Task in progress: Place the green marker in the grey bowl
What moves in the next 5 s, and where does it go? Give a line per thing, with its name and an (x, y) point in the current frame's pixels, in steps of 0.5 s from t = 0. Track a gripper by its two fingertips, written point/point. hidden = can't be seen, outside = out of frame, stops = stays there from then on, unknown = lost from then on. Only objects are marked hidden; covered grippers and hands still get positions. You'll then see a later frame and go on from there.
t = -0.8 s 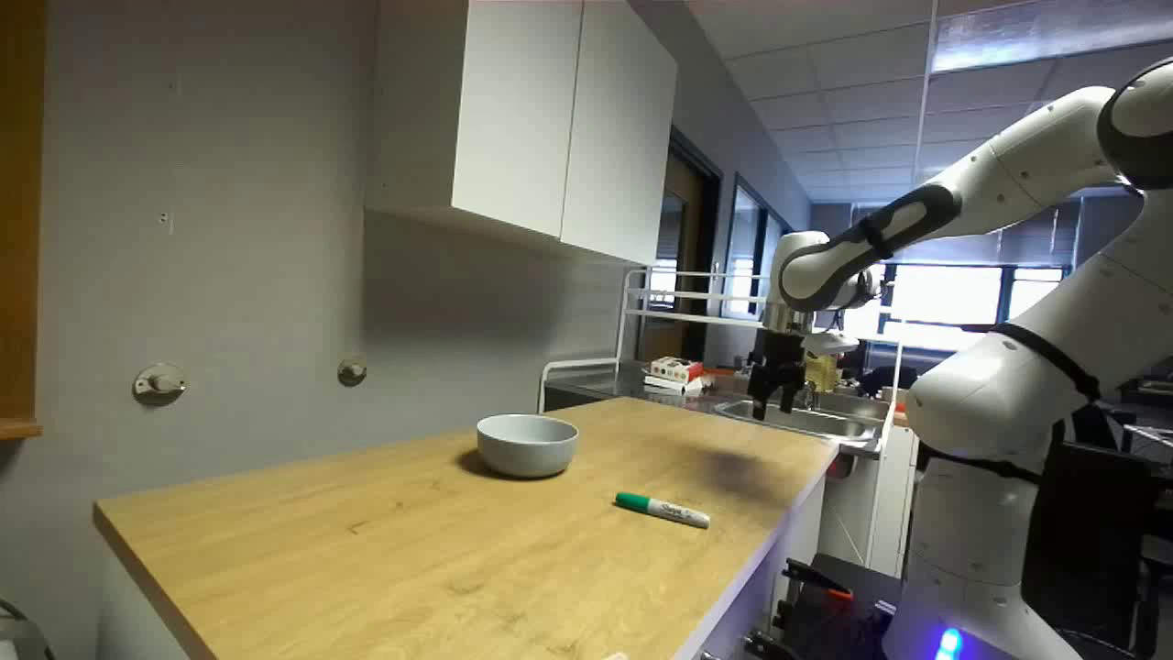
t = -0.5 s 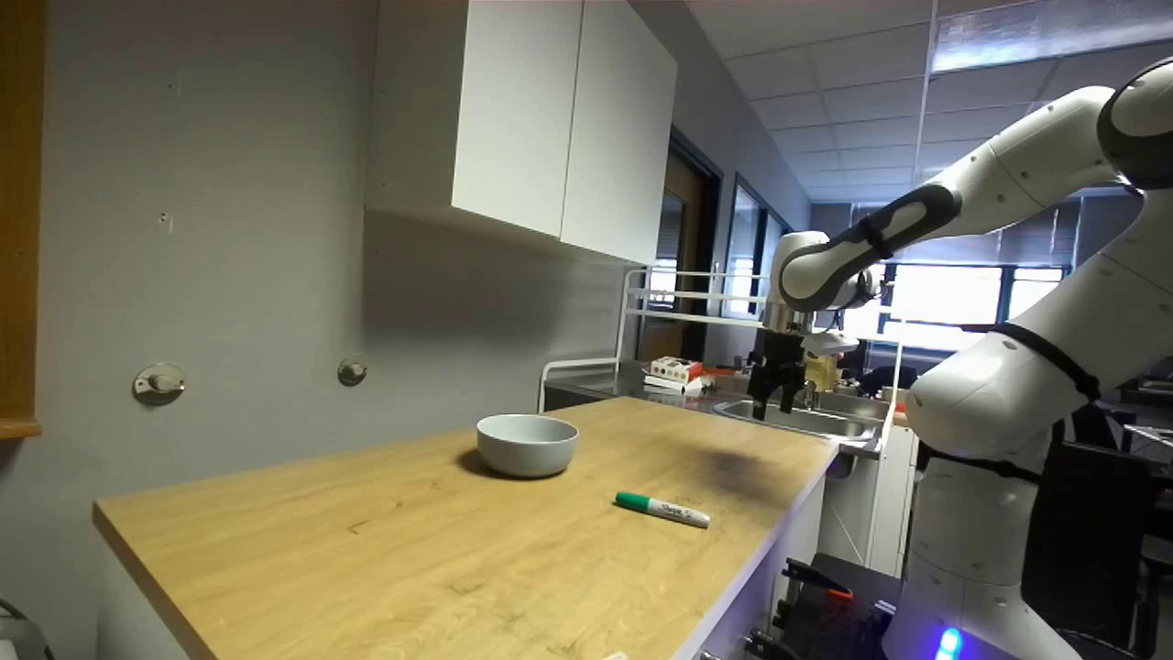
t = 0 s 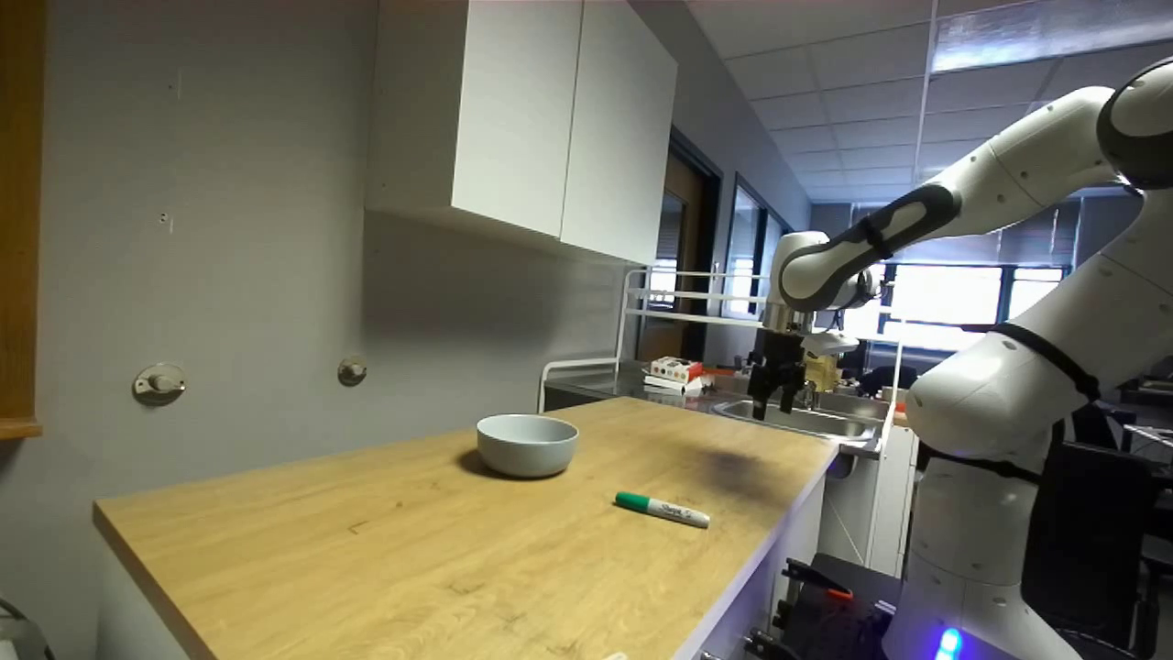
green marker: (662, 510) (662, 510) (662, 510) (662, 510) (662, 510) (662, 510) (663, 508) (671, 493) (673, 439) (660, 384) (617, 369)
gripper: (785, 410)/(760, 417) (773, 410)/(749, 418) (718, 418)/(697, 433) (664, 428)/(643, 449) (654, 463)/(628, 480) (670, 489)/(644, 509) (679, 498)/(661, 517) (678, 503)/(673, 509) (685, 472)/(682, 476) (670, 388)/(668, 391) (623, 377)/(620, 380)

